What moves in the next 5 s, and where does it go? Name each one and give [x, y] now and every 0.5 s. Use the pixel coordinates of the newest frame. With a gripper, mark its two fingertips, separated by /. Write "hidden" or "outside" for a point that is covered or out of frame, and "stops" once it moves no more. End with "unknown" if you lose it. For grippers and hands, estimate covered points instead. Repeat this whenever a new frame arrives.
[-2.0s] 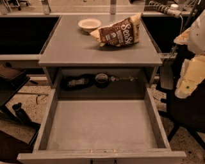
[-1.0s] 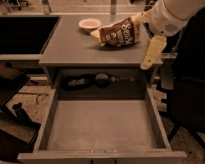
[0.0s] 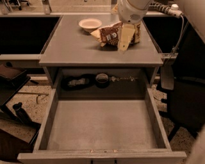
brown chip bag: [119, 33] [119, 33] [119, 33] [119, 33] [119, 33] [119, 33] [119, 34] [118, 34] [120, 29] [123, 27] [129, 33]
robot gripper: [121, 52]/[112, 12] [118, 49]/[111, 15] [115, 45]/[109, 18] [113, 43]/[108, 21] [113, 45]/[109, 24] [113, 47]/[109, 26] [111, 45]/[110, 31] [111, 39]/[110, 30] [114, 30]/[113, 24] [118, 26]/[118, 19] [123, 32]/[122, 24]

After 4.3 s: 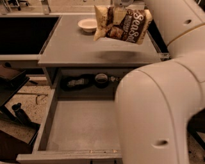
brown chip bag: [122, 25] [127, 31] [132, 37] [134, 47] [130, 65] [126, 84] [121, 94] [114, 101] [107, 109] [100, 117] [96, 119]
robot gripper: [117, 24]/[116, 17] [122, 30]/[121, 23] [126, 36]/[126, 28] [129, 46]/[128, 37] [126, 65]/[125, 56] [123, 83]/[121, 74] [118, 94]/[117, 85] [112, 101]/[111, 92] [105, 110]/[104, 100] [96, 118]/[96, 109] [96, 125]/[91, 108]

